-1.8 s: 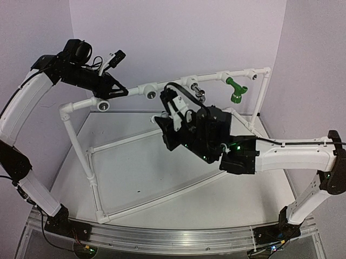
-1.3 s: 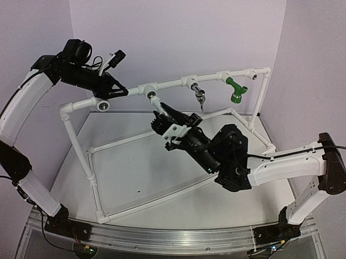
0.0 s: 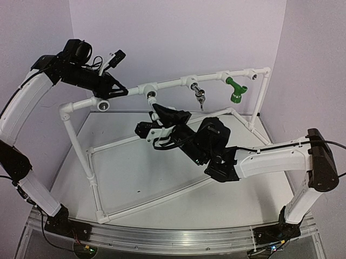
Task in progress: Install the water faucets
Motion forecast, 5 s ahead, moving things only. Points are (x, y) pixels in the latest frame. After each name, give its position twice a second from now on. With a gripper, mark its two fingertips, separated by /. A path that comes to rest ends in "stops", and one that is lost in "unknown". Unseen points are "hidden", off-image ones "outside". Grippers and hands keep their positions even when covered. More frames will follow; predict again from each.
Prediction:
right gripper: (149, 112)/(152, 104) (148, 111)/(151, 103) (150, 111)/(154, 101) (152, 109)/(156, 100) (150, 108)/(154, 99) (149, 106)/(154, 97) (150, 103)/(156, 96) (151, 101)/(159, 97) (151, 99)/(161, 98) (151, 102)/(160, 101) (150, 104)/(159, 105)

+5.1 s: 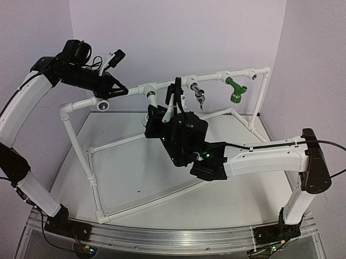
white plastic faucet: (153, 112) (163, 100) (160, 104) (156, 102) (151, 100) (142, 101) (140, 101) stops
left gripper: (128, 94)/(129, 91) (131, 97)/(132, 93) (133, 89)/(133, 85) (132, 85)/(131, 77) (129, 91)/(128, 79) (126, 94)/(128, 83) (126, 96)/(126, 86) (124, 96)/(125, 87) stops
right gripper: (149, 105)/(158, 105) (161, 87)/(171, 88) (152, 97)/(161, 92) (145, 101)/(153, 92) (138, 101)/(146, 90) (130, 100)/(137, 90) (126, 101)/(134, 88) (125, 103)/(136, 86) (123, 101)/(135, 83) (119, 101)/(128, 85) (119, 101)/(127, 87)

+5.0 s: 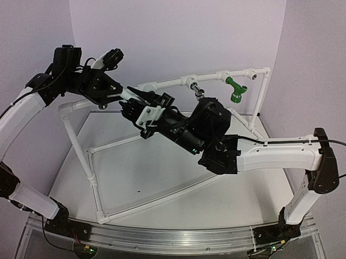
white plastic faucet: (138, 101) (140, 100) (141, 99) (140, 99) (141, 99) (150, 99) (162, 104) (161, 113) (161, 110) (161, 108) (161, 106)
left gripper: (123, 98)/(123, 88) (124, 96)/(125, 87) (125, 95)/(126, 86) (125, 94)/(126, 85) (124, 94)/(126, 83) (124, 87)/(125, 77) (126, 81)/(126, 77) (129, 95)/(129, 92) stops
right gripper: (119, 101)/(127, 87) (123, 100)/(132, 86) (126, 99)/(134, 85) (124, 97)/(132, 86) (126, 96)/(133, 88) (140, 97)/(146, 89) (156, 103)/(160, 95) (155, 114)/(158, 106) (154, 111)/(158, 103) (153, 108)/(157, 100) (153, 106)/(157, 98)

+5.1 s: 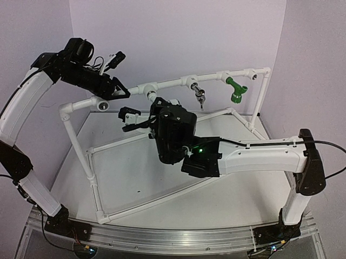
left gripper: (129, 97)/(130, 94) (129, 97)/(130, 93) (128, 94)/(129, 91) (128, 94)/(129, 91) (127, 93)/(129, 90) (127, 92)/(128, 89) (127, 92)/(128, 89) (127, 90)/(128, 88) (127, 89)/(128, 86) stops
right gripper: (153, 106)/(157, 98) (153, 105)/(158, 97) (151, 105)/(157, 97) (151, 104)/(157, 97) (151, 104)/(157, 97) (150, 103)/(157, 96) (150, 101)/(157, 95) (149, 99)/(157, 94) (148, 98)/(157, 93) stops

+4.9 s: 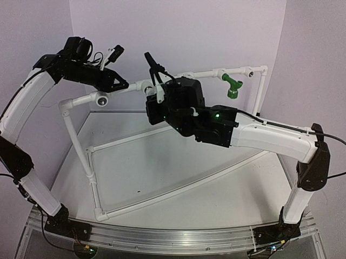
white plastic faucet: (158, 104) (156, 103) (156, 104) (157, 107) (157, 110) (157, 111) (157, 111) (155, 111) stops
left gripper: (128, 87)/(129, 85) (129, 86)/(129, 84) (129, 87)/(130, 84) (131, 88)/(131, 85) (133, 90)/(134, 87) (135, 91)/(135, 88) (135, 91)/(135, 88) (135, 90)/(135, 88) (135, 90)/(135, 87) (134, 90)/(135, 87) (130, 92)/(131, 89)
right gripper: (147, 96)/(157, 94) (148, 95)/(157, 93) (149, 94)/(158, 92) (155, 87)/(160, 85) (161, 86)/(163, 83) (158, 115)/(159, 112) (145, 125)/(146, 122) (142, 121)/(142, 117) (142, 115)/(143, 111) (143, 111)/(144, 108) (145, 110)/(146, 108)

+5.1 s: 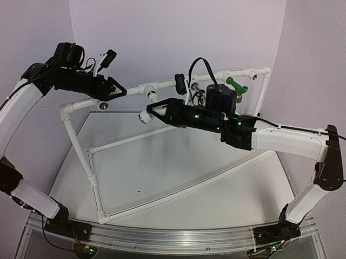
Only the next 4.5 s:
left gripper: (126, 94)/(127, 91) (123, 97)/(124, 94) (121, 99)/(122, 96) (124, 93)/(125, 90) (126, 88)/(127, 85) stops
right gripper: (146, 110)/(147, 106) (146, 111)/(147, 107) (146, 112)/(148, 108) (146, 124)/(152, 105) (146, 135)/(155, 102) (147, 133)/(151, 104) (147, 125)/(152, 99) (148, 116)/(155, 98) (148, 113)/(157, 99) (147, 110)/(160, 100)

